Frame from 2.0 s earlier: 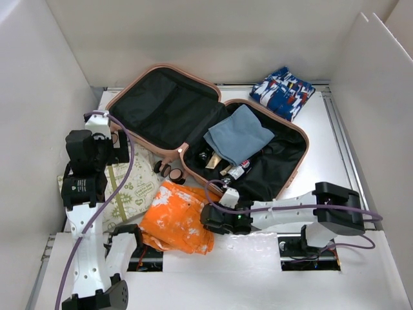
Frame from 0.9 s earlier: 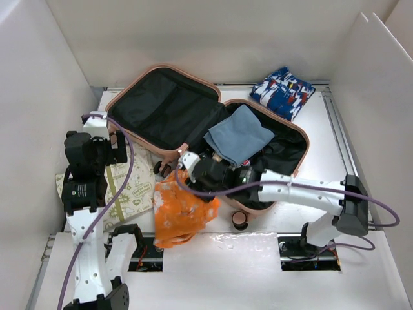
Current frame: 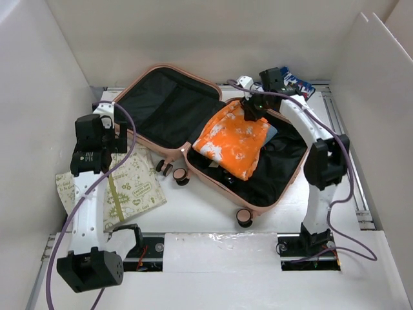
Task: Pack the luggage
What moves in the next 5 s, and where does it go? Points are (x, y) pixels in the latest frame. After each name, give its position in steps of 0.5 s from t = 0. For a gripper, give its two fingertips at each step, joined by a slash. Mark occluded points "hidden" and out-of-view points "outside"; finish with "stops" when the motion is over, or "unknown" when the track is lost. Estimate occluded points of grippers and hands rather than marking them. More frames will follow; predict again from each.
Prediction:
left gripper: (101, 125)/(123, 124) (92, 134)/(113, 131) (83, 142)/(103, 138) (126, 138)/(144, 131) (181, 133)/(196, 122) (221, 133)/(235, 116) (222, 134)/(235, 116) (223, 135)/(235, 116) (220, 126)/(232, 109) (216, 114)/(228, 99) (213, 103)/(224, 90)
right gripper: (248, 119)/(246, 114) (242, 120)/(238, 112) (235, 121)/(230, 110) (241, 131)/(239, 116) (249, 140)/(252, 121) (254, 146)/(261, 124) (258, 149)/(265, 127) (263, 152)/(269, 129) (271, 140)/(278, 118) (280, 123)/(287, 102) (288, 107)/(296, 87)

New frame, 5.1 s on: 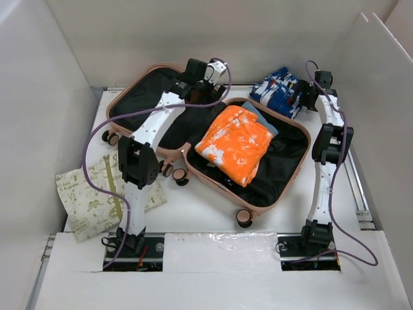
blue patterned garment: (283, 93) (283, 93) (282, 90) (281, 85) (272, 81) (249, 85) (245, 120) (250, 138) stops
left gripper: (212, 100)/(223, 88) (200, 90)/(213, 80) (187, 82)/(203, 77) (183, 79)/(199, 74) (179, 76)/(194, 72) (174, 76)/(190, 72) (168, 84)/(182, 84) (188, 97)/(202, 99) (190, 104)/(203, 108) (198, 120)/(210, 118) (206, 136)/(216, 128)
right gripper: (290, 103)/(298, 84) (291, 102)/(297, 89) (293, 96)/(295, 92) (290, 82)/(292, 78) (282, 76)/(283, 72) (262, 79)/(262, 74) (260, 124)/(259, 120) (263, 154)/(263, 149) (266, 157)/(277, 138) (268, 144)/(275, 126) (270, 132)/(272, 112)

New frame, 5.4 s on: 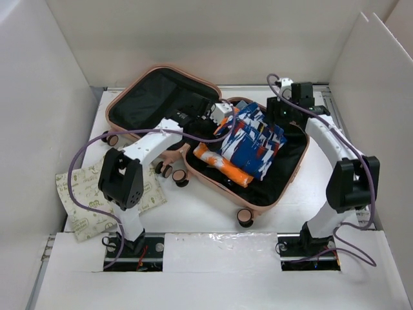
cream and green printed garment: (111, 190) (111, 190) (111, 190) (111, 190) (111, 190) (117, 191) (123, 192) (133, 192) (204, 160) (228, 157) (243, 154)
left gripper: (212, 148)/(221, 135) (138, 147)/(167, 133) (54, 149)/(102, 134) (55, 157)/(100, 146) (59, 157)/(104, 147) (59, 157)/(104, 147) (59, 157)/(103, 146) (58, 157)/(103, 146) (58, 156)/(103, 145) (60, 153)/(104, 143) (61, 149)/(106, 141)
right gripper: (271, 123)/(270, 103) (222, 146)/(217, 129) (166, 177)/(159, 166) (153, 198)/(138, 177) (143, 194)/(141, 170) (147, 191)/(145, 172) (153, 188)/(149, 175) (161, 183)/(156, 177) (228, 137)/(224, 131) (258, 129)/(254, 118) (276, 124)/(271, 105)

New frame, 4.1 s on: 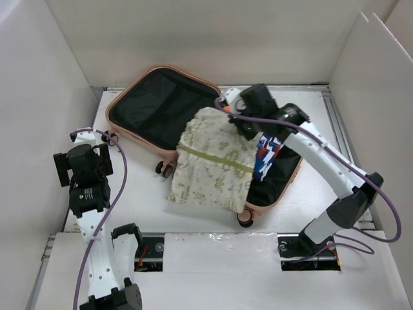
cream and green printed garment: (215, 160) (230, 157) (245, 154) (257, 151) stops
left gripper: (58, 156)/(103, 145) (60, 152)/(105, 143) (62, 149)/(106, 141) (64, 144)/(107, 138) (65, 134)/(109, 129) (65, 119)/(107, 115) (73, 105)/(109, 99) (80, 97)/(109, 90) (85, 97)/(109, 92) (95, 95)/(111, 92) (114, 66)/(124, 64)
right gripper: (243, 134)/(239, 128) (261, 129)/(257, 116) (279, 124)/(274, 104) (286, 119)/(281, 94) (252, 118)/(250, 97) (255, 119)/(254, 97) (281, 130)/(284, 108) (296, 129)/(299, 105) (300, 129)/(302, 105) (304, 135)/(305, 113) (305, 136)/(307, 115)

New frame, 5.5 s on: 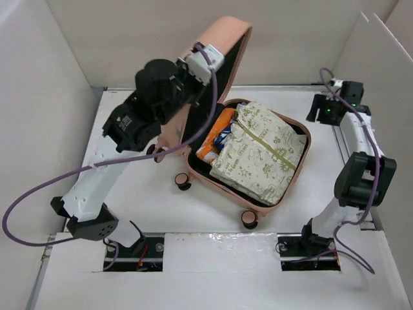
pink hard-shell suitcase: (229, 128) (237, 138) (245, 148) (244, 148) (233, 140) (219, 133) (217, 133) (217, 133) (215, 130) (199, 121) (194, 116)
left gripper: (187, 97)/(198, 99) (189, 112)/(202, 105) (190, 128)/(206, 111) (184, 136)/(198, 114) (172, 143)/(185, 122) (169, 160)/(189, 140) (192, 180)/(221, 159) (209, 191)/(236, 173) (227, 189)/(246, 171) (241, 157)/(257, 144) (245, 143)/(259, 131)
right gripper: (310, 121)/(318, 96) (312, 134)/(319, 109) (313, 148)/(320, 123) (306, 143)/(310, 118) (283, 119)/(286, 96) (259, 102)/(266, 78) (285, 129)/(294, 105) (294, 144)/(305, 121) (288, 138)/(291, 116) (294, 114)/(303, 96) (273, 155)/(268, 142)

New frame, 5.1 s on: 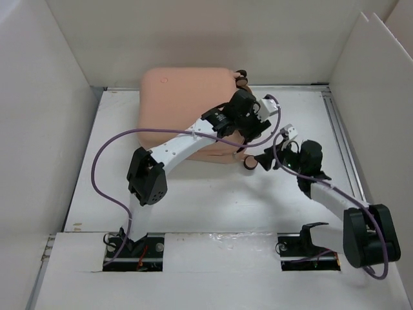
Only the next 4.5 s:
right gripper: (267, 169)/(256, 157) (249, 182)/(238, 167) (240, 174)/(234, 161) (240, 167)/(237, 157) (239, 164)/(237, 156) (238, 163)/(237, 155) (240, 163)/(239, 155) (242, 163)/(241, 154) stops

